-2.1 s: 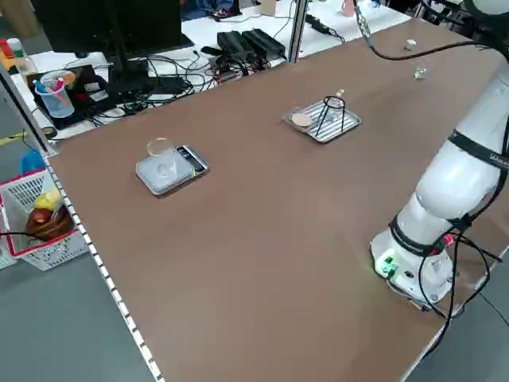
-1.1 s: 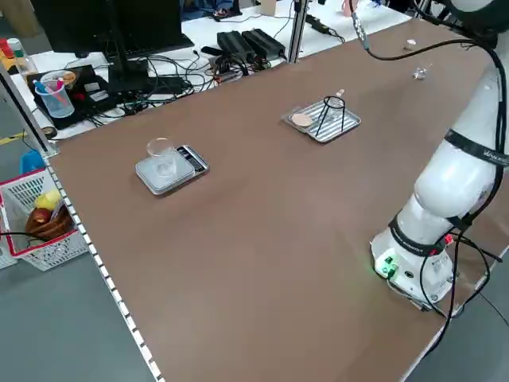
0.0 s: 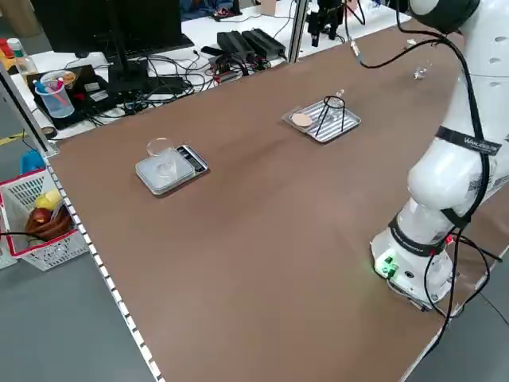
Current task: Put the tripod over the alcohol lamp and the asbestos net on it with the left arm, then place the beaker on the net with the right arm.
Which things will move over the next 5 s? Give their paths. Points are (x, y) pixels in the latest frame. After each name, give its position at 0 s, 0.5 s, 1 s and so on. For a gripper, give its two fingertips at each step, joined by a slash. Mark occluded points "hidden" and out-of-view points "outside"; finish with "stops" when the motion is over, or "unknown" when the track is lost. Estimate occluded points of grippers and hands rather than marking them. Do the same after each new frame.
glass alcohol lamp: (334, 106) (334, 106) (334, 106) (334, 106) (334, 106) (334, 106) (334, 106) (334, 106) (335, 104) (337, 93) (357, 86)
left gripper: (315, 46)/(332, 40) (321, 62)/(336, 55) (327, 78)/(339, 70) (331, 89)/(341, 81) (333, 93)/(342, 86) (334, 96)/(342, 91) (335, 97)/(341, 93) (336, 97)/(340, 93) (336, 95)/(341, 92) (337, 85)/(342, 82) (358, 78)/(362, 75)
right gripper: outside outside outside outside outside (436, 68)/(430, 61) (435, 69)/(429, 62) (434, 70)/(427, 62) (432, 70)/(426, 63) (430, 72)/(423, 64) (428, 74)/(420, 65)

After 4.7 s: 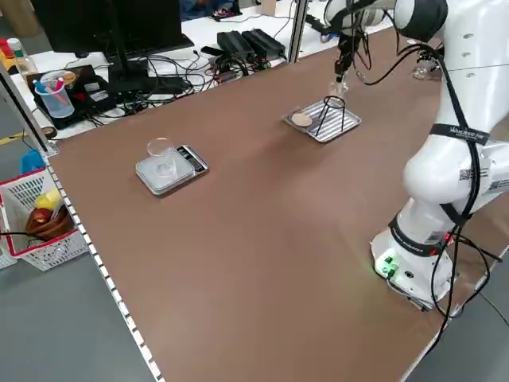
glass alcohol lamp: (338, 89) (370, 84) (382, 88) (388, 95) (394, 101) stops
left gripper: (338, 81)/(342, 78) (372, 77)/(376, 73) (384, 80)/(388, 77) (391, 86)/(395, 83) (398, 92)/(402, 89) (398, 91)/(404, 87) (398, 89)/(405, 85) (379, 73)/(384, 70) (360, 69)/(364, 66) (349, 86)/(353, 83) (337, 103)/(341, 100)

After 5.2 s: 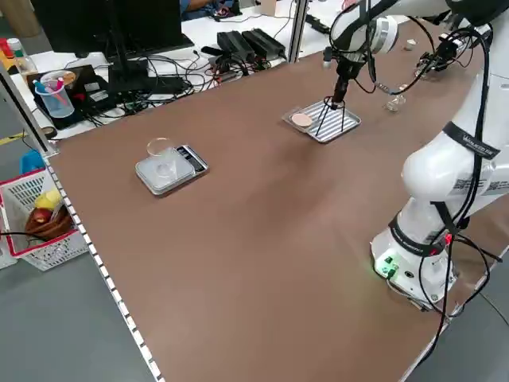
black wire tripod: (332, 113) (332, 112) (332, 112) (349, 99) (370, 84) (391, 68) (399, 72) (403, 79) (403, 83) (402, 86) (401, 89)
left gripper: (332, 110)/(336, 107) (332, 111)/(336, 108) (332, 112)/(336, 110) (350, 100)/(353, 98) (372, 85)/(375, 82) (394, 69)/(397, 67) (401, 72)/(404, 70) (403, 79)/(406, 77) (404, 83)/(407, 81) (403, 86)/(407, 84) (402, 88)/(406, 86)

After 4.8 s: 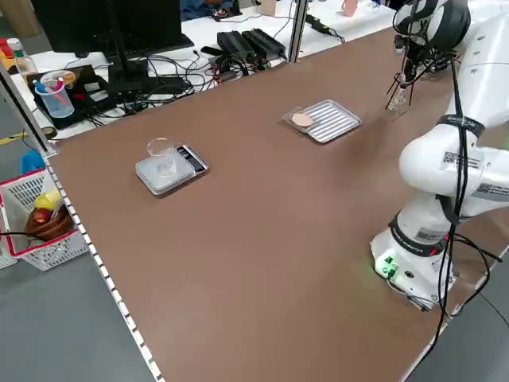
left gripper: (402, 88)/(406, 86) (402, 89)/(405, 86) (402, 89)/(405, 87) (402, 89)/(405, 87) (402, 90)/(405, 87) (402, 90)/(405, 87) (401, 90)/(407, 86) (387, 83)/(394, 79) (365, 70)/(370, 66) (339, 62)/(344, 58) (298, 73)/(310, 64)

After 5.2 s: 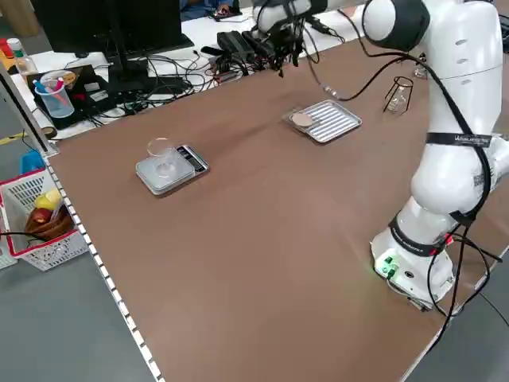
asbestos wire net with beige disc: (301, 119) (301, 119) (301, 119) (301, 119) (301, 119) (302, 120) (302, 120) (303, 120) (306, 111) (311, 96) (318, 82)
left gripper: (282, 77)/(297, 66) (278, 89)/(292, 77) (277, 100)/(291, 88) (278, 109)/(292, 97) (279, 119)/(293, 106) (280, 122)/(293, 111) (283, 120)/(291, 113) (285, 119)/(290, 115) (289, 109)/(293, 106) (295, 94)/(298, 92) (303, 79)/(306, 77)

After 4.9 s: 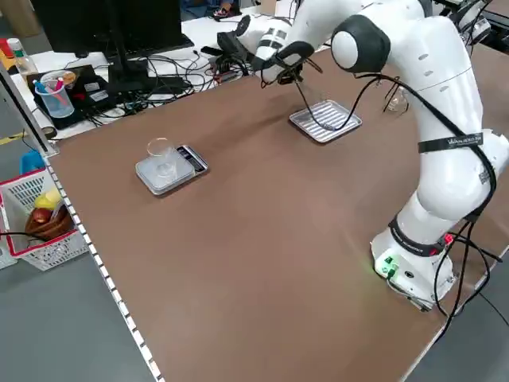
asbestos wire net with beige disc: (315, 84) (331, 72) hidden hidden hidden hidden hidden hidden hidden hidden hidden
left gripper: (300, 82)/(303, 80) (317, 68)/(320, 66) (339, 63)/(342, 61) (364, 64)/(367, 62) (381, 67)/(384, 65) (385, 74)/(388, 72) (387, 78)/(390, 76) stops

